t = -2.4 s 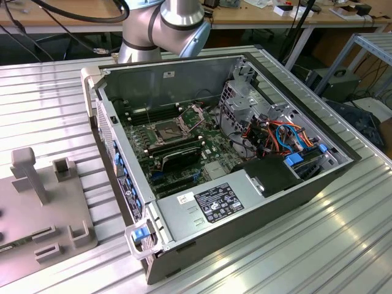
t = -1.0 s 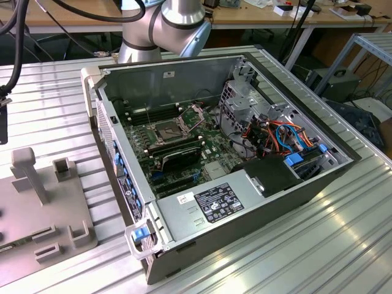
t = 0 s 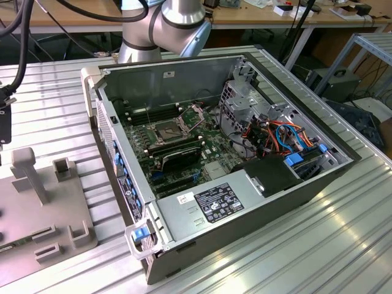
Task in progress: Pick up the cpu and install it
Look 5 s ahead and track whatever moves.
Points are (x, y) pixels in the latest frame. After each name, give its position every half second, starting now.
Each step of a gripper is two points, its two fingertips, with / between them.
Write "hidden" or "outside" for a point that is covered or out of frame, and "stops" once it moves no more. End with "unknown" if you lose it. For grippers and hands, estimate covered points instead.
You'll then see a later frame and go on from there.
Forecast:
square silver CPU chip: hidden hidden hidden (0, 163) (0, 161) (4, 158) (9, 155) (14, 154) (19, 153) (23, 152) (28, 151)
gripper: (0, 163)/outside (5, 162)/outside (9, 161)/outside (13, 160)/outside (17, 159)/outside (23, 158)/outside (32, 153)/outside (33, 153)/outside (38, 152)/(1, 160) (44, 150)/(8, 158) (50, 149)/(15, 157)

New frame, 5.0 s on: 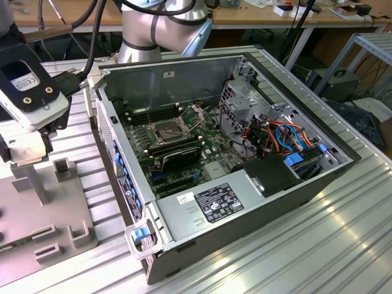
square silver CPU chip: (28, 151) (32, 149) (36, 148) (40, 146) (43, 145) (44, 144) (45, 143) (47, 143) (51, 142) (55, 141) (60, 140)
gripper: (50, 149)/(15, 157) (58, 147)/(24, 155) (64, 146)/(30, 153) (64, 145)/(30, 153) (63, 142)/(29, 150) (63, 142)/(29, 150) (65, 142)/(31, 149) (68, 141)/(34, 149) (72, 140)/(38, 148) (75, 140)/(41, 147) (79, 139)/(46, 146)

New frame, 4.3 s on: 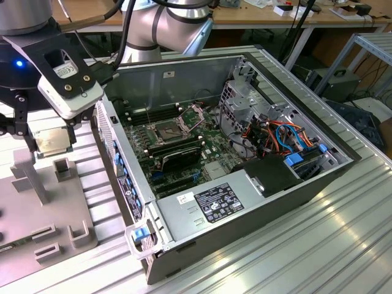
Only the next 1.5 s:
square silver CPU chip: (53, 142) (58, 141) (63, 140) (68, 139)
gripper: (73, 140)/(40, 147) (77, 139)/(44, 146) (81, 138)/(49, 145) (86, 137)/(54, 144)

